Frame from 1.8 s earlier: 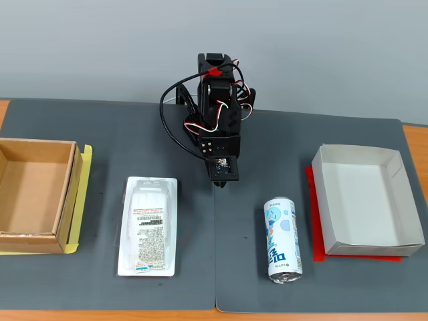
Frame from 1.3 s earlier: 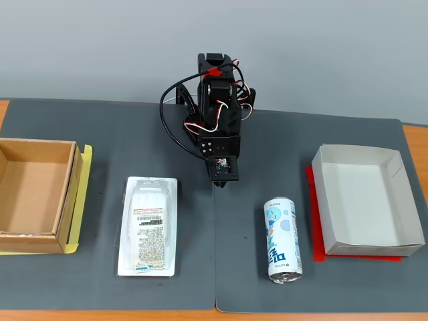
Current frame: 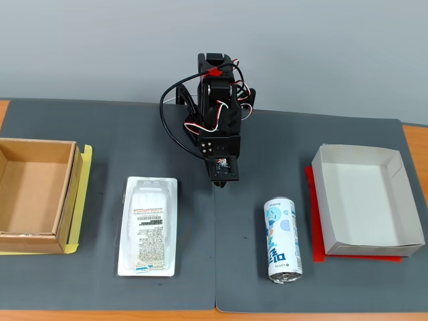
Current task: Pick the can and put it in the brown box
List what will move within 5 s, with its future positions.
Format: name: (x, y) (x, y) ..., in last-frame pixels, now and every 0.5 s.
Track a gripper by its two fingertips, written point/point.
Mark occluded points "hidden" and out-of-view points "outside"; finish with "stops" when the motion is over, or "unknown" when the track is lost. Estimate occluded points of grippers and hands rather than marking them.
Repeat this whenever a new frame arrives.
gripper: (219, 188)/(219, 188) (219, 188)/(219, 188) (219, 188)/(219, 188) (221, 188)/(221, 188) (235, 195)/(235, 195) (259, 205)/(259, 205) (281, 218)/(280, 218) (290, 227)/(290, 227) (298, 226)/(275, 229) (302, 233)/(276, 237) (303, 240)/(277, 242)

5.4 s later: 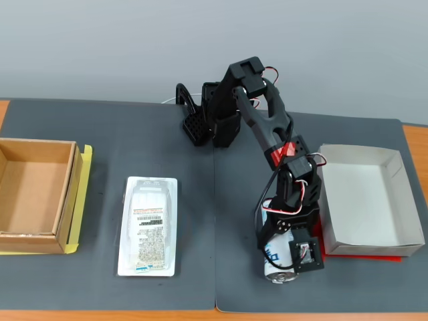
white and blue drink can: (279, 240) (278, 240) (280, 241) (285, 236) (292, 231) (306, 218) (290, 217) (273, 216) (206, 200) (106, 175) (64, 171)
gripper: (294, 246)/(268, 246) (289, 253)/(264, 253) (290, 253)/(268, 253) (289, 250)/(273, 250) (303, 238)/(287, 242) (322, 224)/(306, 232) (370, 190)/(360, 201) (330, 212)/(316, 221) (222, 222)/(202, 224) (116, 191)/(96, 185) (39, 173)/(20, 162)

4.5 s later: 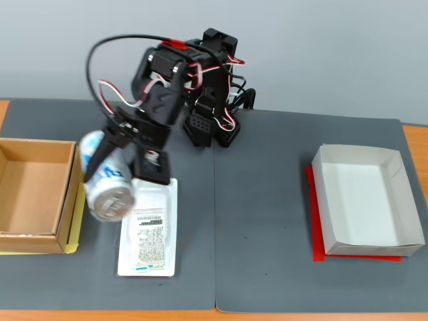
white and blue drink can: (106, 175) (64, 171) (22, 166) (12, 172) (14, 193) (14, 197) (14, 197) (11, 197) stops
gripper: (116, 191)/(96, 185) (39, 173)/(20, 162) (32, 180)/(14, 173) (26, 181)/(5, 172) (37, 182)/(16, 175) (73, 152)/(73, 151) (128, 138)/(128, 138) (200, 142)/(200, 142) (214, 179)/(214, 179) (211, 201)/(210, 201) (213, 189)/(213, 189)

